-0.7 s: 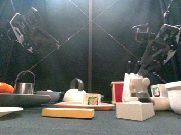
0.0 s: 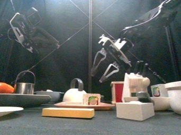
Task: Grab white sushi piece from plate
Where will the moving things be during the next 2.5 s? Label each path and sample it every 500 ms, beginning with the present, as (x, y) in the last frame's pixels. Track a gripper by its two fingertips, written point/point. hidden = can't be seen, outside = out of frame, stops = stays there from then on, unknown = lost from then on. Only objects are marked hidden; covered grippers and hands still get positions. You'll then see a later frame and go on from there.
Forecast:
right gripper: (92, 76)/(101, 82) (84, 79)/(90, 82) (87, 92)/(91, 96) (85, 97)/(89, 100) (85, 98)/(87, 100) (86, 86)/(87, 87)

